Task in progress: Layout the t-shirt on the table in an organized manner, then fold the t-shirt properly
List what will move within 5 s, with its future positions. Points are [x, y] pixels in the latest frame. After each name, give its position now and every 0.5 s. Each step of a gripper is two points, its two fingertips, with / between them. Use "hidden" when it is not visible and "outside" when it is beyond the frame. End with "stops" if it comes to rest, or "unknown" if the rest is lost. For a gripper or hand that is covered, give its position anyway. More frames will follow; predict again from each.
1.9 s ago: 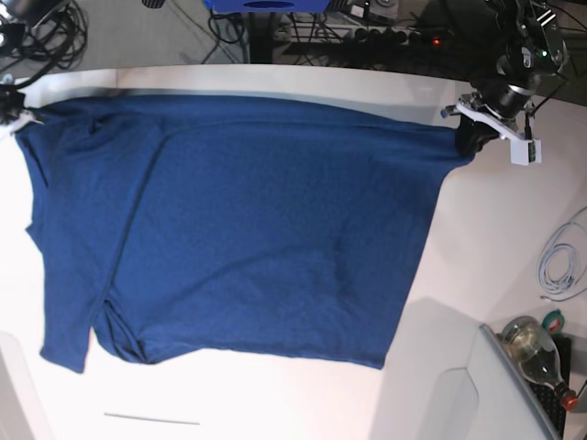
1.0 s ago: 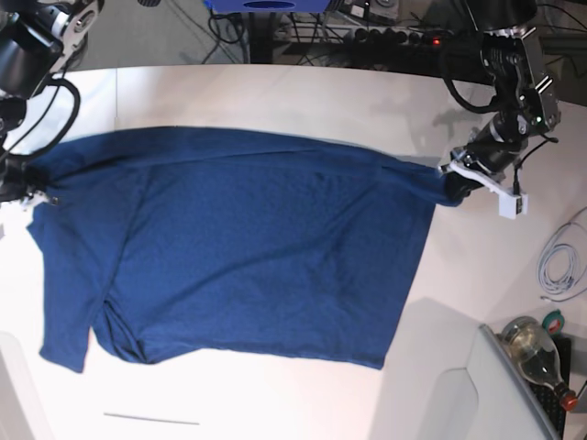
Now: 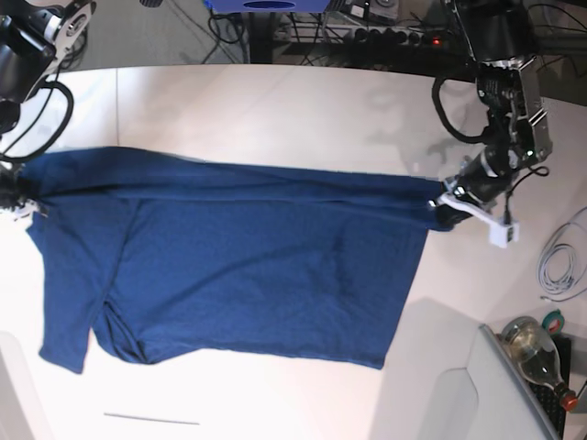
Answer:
robot's left gripper: [445, 220]/[444, 221] [433, 234]/[432, 234] [438, 250]/[408, 263] [458, 165]/[436, 180] [435, 180]/[424, 189] [438, 184]/[426, 195] [450, 182]/[438, 194] [433, 188]/[420, 199] [426, 187]/[425, 188] stops
robot's right gripper: [25, 215]/[24, 215] [36, 217]/[29, 212] [44, 232]/[17, 220] [54, 180]/[25, 172] [53, 180]/[23, 172] [53, 181]/[23, 173] [53, 181]/[23, 173] [52, 182]/[23, 174] [27, 182]/[1, 167] [29, 165]/[13, 143] [36, 174]/[29, 150]

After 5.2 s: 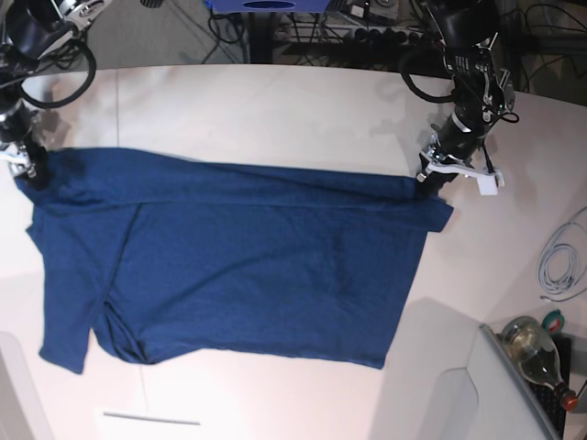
blue t-shirt: [226, 259] [225, 266] [229, 250] [237, 217] [246, 196] [250, 189] stops
robot's left gripper: [423, 186]/[422, 186] [434, 189]/[433, 190] [448, 203]/[447, 203] [447, 149]/[446, 149] [468, 122]/[467, 123] [472, 117]/[471, 118] [516, 99]/[492, 118] [564, 109]/[546, 130] [554, 109]/[553, 109] stops
robot's right gripper: [38, 184]/[31, 161] [37, 185]/[36, 184] [22, 202]/[21, 200] [37, 150]/[37, 149] [54, 118]/[53, 117] [53, 117]/[51, 114] [30, 133]/[17, 111] [17, 228]/outside [64, 283]/[42, 270] [59, 258]/[54, 254] [69, 261]/[68, 260]

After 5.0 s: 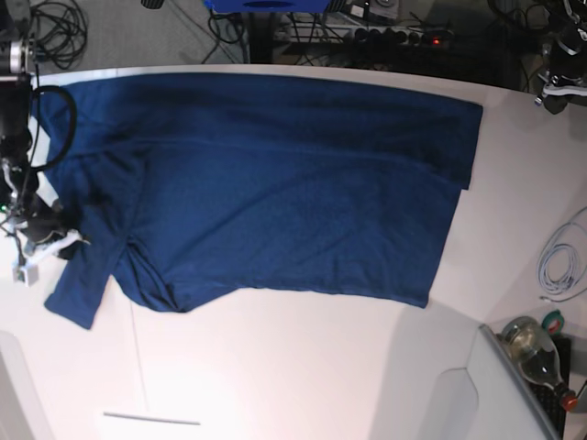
robot's left gripper: [552, 110]/[552, 110] [552, 110]/[552, 110] [553, 110]/[553, 111] [557, 106]/[557, 106] [557, 106]/[557, 106] [557, 100]/[557, 100] [557, 100]/[557, 100] [557, 100]/[557, 100] [558, 99]/[558, 100] [557, 103]/[557, 103] [470, 142]/[470, 142]
robot's right gripper: [69, 261]/[68, 260] [97, 262]/[96, 262] [186, 229]/[186, 229] [194, 162]/[194, 162] [214, 153]/[186, 158] [189, 233]/[163, 230] [175, 229]/[175, 229] [250, 190]/[249, 190] [343, 170]/[342, 171] [323, 169]/[294, 184] [130, 100]/[129, 100]

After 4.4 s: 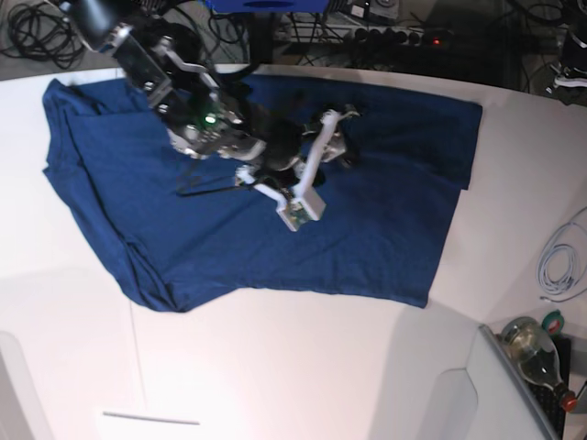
robot's left gripper: [564, 100]/[564, 101] [489, 137]/[489, 137] [455, 137]/[455, 137] [460, 139]/[460, 139] [463, 162]/[463, 162] [462, 143]/[462, 143] [464, 133]/[463, 133] [472, 137]/[472, 137] [456, 154]/[456, 154] [460, 143]/[460, 144] [463, 142]/[463, 142]
robot's right gripper: [354, 169]/[324, 183] [146, 104]/[146, 104] [75, 109]/[75, 108] [47, 125]/[47, 125] [52, 238]/[30, 233] [79, 232]/[58, 230] [60, 232]/[60, 232] [50, 262]/[47, 262] [67, 244]/[67, 244] [67, 230]/[67, 230] [56, 235]/[56, 235]

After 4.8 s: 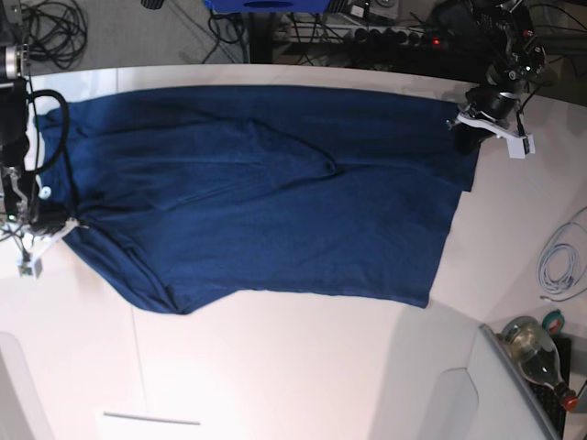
blue t-shirt: [257, 192] [261, 188] [266, 185] [270, 182] stops
robot's left gripper: [463, 142]/[463, 142] [467, 130]/[467, 130] [501, 156]/[501, 156] [500, 147]/[500, 148] [493, 148]/[493, 148] stops
robot's right gripper: [57, 235]/[57, 235] [68, 246]/[67, 246] [155, 327]/[122, 322] [162, 303]/[141, 302] [163, 312]/[162, 313] [145, 341]/[144, 341] [174, 248]/[169, 249] [205, 293]/[174, 293] [214, 270]/[204, 271] [213, 287]/[212, 287] [184, 321]/[183, 321]

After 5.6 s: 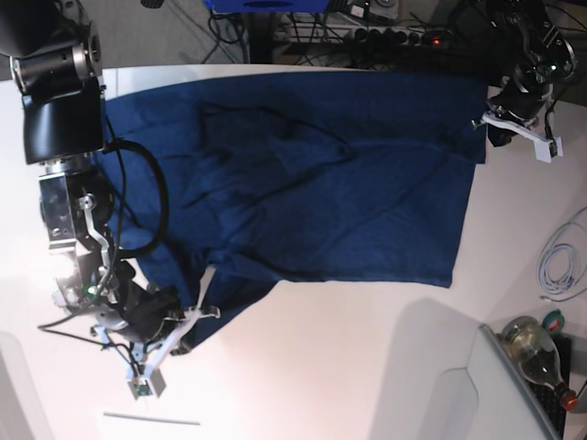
robot's left gripper: [495, 142]/[495, 142] [499, 144]/[499, 144] [516, 140]/[515, 140] [523, 137]/[523, 137] [521, 138]/[521, 138] [523, 131]/[523, 131] [522, 133]/[522, 133] [523, 133]/[523, 133] [523, 141]/[523, 141] stops
robot's right gripper: [185, 355]/[185, 355] [155, 378]/[154, 378] [152, 385]/[151, 385] [158, 280]/[157, 280] [185, 300]/[154, 301] [195, 311]/[168, 316] [184, 304]/[183, 304] [186, 348]/[185, 348] [180, 367]/[179, 367] [195, 293]/[195, 293] [229, 280]/[189, 288]

